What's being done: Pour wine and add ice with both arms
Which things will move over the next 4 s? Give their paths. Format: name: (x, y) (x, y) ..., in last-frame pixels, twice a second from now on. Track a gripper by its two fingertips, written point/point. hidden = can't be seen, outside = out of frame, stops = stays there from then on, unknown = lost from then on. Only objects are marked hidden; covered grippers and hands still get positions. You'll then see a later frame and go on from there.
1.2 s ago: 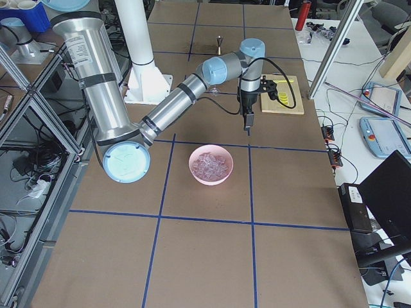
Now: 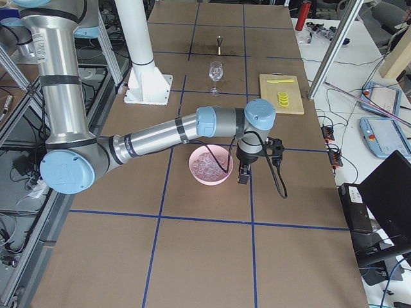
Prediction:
robot's right gripper: (241, 158)/(240, 179) (243, 178)/(242, 200) (243, 183)/(241, 205) (243, 192)/(242, 215) stops

